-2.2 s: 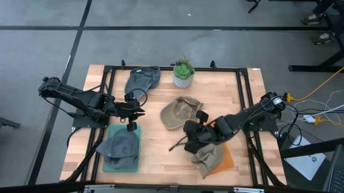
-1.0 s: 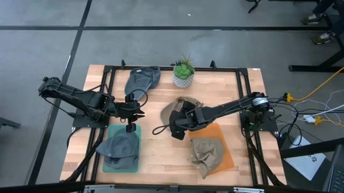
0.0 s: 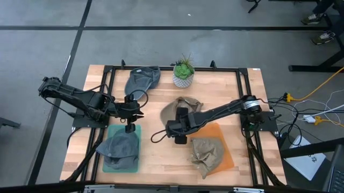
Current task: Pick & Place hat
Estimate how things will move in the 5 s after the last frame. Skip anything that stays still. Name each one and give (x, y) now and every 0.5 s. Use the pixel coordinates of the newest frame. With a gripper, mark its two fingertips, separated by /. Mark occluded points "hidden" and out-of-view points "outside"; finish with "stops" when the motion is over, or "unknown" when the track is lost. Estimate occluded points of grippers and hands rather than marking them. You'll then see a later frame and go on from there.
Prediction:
tan baseball cap: (181, 112) (181, 112) (178, 110) (172, 101) (163, 90) (149, 90) (145, 91) stops
robot's left gripper: (144, 114)/(144, 117) (144, 114)/(144, 117) (143, 115)/(144, 117) (143, 115)/(143, 118) (142, 114)/(141, 116) (141, 105)/(141, 107) (141, 104)/(141, 108) (141, 102)/(141, 108) (142, 102)/(143, 107) (143, 97)/(144, 101) (143, 100)/(143, 101)
robot's right gripper: (176, 129)/(177, 120) (177, 130)/(176, 122) (174, 123)/(175, 122) (165, 110)/(165, 110) (163, 95)/(163, 94) (146, 97)/(146, 96) (150, 91)/(150, 91) (150, 93)/(151, 92) stops

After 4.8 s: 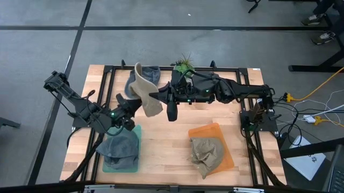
tan baseball cap: (145, 91) (148, 94) (151, 97) (153, 99) (137, 113) (146, 110) (150, 106) (151, 105) (155, 106) (163, 109) (170, 111)
robot's left gripper: (143, 100)/(144, 101) (141, 98)/(141, 99) (139, 103)/(139, 104) (137, 101)/(137, 102) (138, 102)/(139, 103) (146, 96)/(146, 97) (147, 92)/(147, 93) (146, 92)/(147, 93) (148, 97)/(148, 98) (149, 99)/(149, 101) (149, 103)/(149, 106)
robot's right gripper: (149, 94)/(149, 93) (151, 95)/(151, 93) (159, 89)/(160, 87) (165, 97)/(171, 88) (172, 104)/(177, 96) (160, 108)/(165, 100) (150, 109)/(156, 101) (146, 105)/(153, 98) (154, 100)/(155, 99) (157, 102)/(157, 102) (171, 100)/(171, 100)

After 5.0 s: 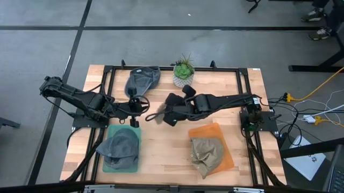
tan baseball cap: (170, 111) (180, 114) (182, 120) (177, 119) (173, 116) (169, 114) (164, 115) (159, 122) (154, 129) stops
robot's left gripper: (149, 103)/(149, 106) (149, 106)/(149, 108) (150, 107)/(150, 109) (162, 108)/(162, 111) (166, 104)/(167, 113) (163, 101)/(165, 111) (163, 105)/(163, 105) (157, 113)/(157, 113) (154, 120)/(154, 120) stops
robot's right gripper: (171, 100)/(171, 100) (187, 101)/(187, 101) (188, 107)/(188, 106) (184, 104)/(184, 104) (177, 104)/(178, 103) (169, 106)/(169, 106) (170, 110)/(171, 109) (179, 130)/(182, 125) (202, 150)/(203, 148) (227, 163)/(227, 163) (228, 162)/(228, 162)

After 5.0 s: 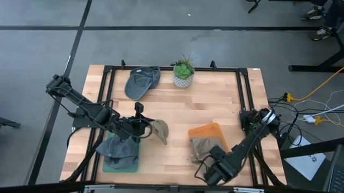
tan baseball cap: (154, 131) (154, 131) (154, 130) (154, 130) (154, 127) (157, 131) (149, 141) (147, 145) (147, 147) (147, 146) (146, 135)
crumpled tan baseball cap: (206, 155) (202, 150) (198, 144) (194, 137) (192, 134) stops
orange cutting board: (211, 149) (207, 146) (203, 143) (199, 138) (197, 136) stops
robot's left gripper: (154, 121)/(154, 121) (154, 121)/(154, 121) (154, 121)/(154, 121) (154, 121)/(154, 121) (153, 118)/(153, 118) (157, 124)/(157, 124) (148, 134)/(148, 134) (147, 138)/(147, 138) (148, 137)/(148, 137) (148, 136)/(148, 137) (146, 120)/(146, 123)
robot's right gripper: (228, 162)/(228, 162) (209, 168)/(209, 168) (197, 166)/(197, 166) (183, 147)/(183, 147) (182, 141)/(182, 141) (180, 132)/(180, 132) (158, 138)/(160, 132) (150, 148)/(150, 137) (148, 148)/(147, 141) (148, 142)/(148, 142) (148, 131)/(148, 131)

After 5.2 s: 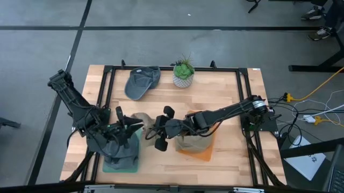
tan baseball cap: (146, 130) (163, 124) (185, 118) (188, 123) (192, 126) (197, 129) (194, 128) stops
robot's right gripper: (150, 128)/(150, 128) (162, 119)/(162, 119) (186, 116)/(186, 115) (188, 122)/(189, 122) (203, 123)/(203, 122) (206, 125)/(207, 125) (199, 124)/(199, 124) (201, 129)/(201, 129) (197, 128)/(197, 127) (194, 134)/(199, 129) (186, 134)/(191, 129)

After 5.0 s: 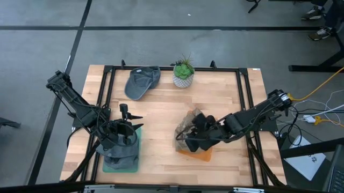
robot's left gripper: (143, 118)/(143, 124) (143, 118)/(143, 124) (143, 118)/(143, 124) (143, 117)/(143, 123) (144, 106)/(146, 112) (143, 89)/(145, 93) (140, 88)/(142, 92) (139, 89)/(141, 93) (139, 88)/(141, 92) (138, 95)/(140, 99) (141, 91)/(146, 97)
robot's right gripper: (187, 134)/(191, 130) (187, 141)/(188, 141) (183, 150)/(183, 149) (178, 140)/(179, 139) (184, 132)/(186, 128) (180, 125)/(186, 119) (177, 127)/(183, 120) (177, 127)/(183, 121) (177, 126)/(183, 120) (183, 128)/(189, 121) (184, 129)/(189, 123)

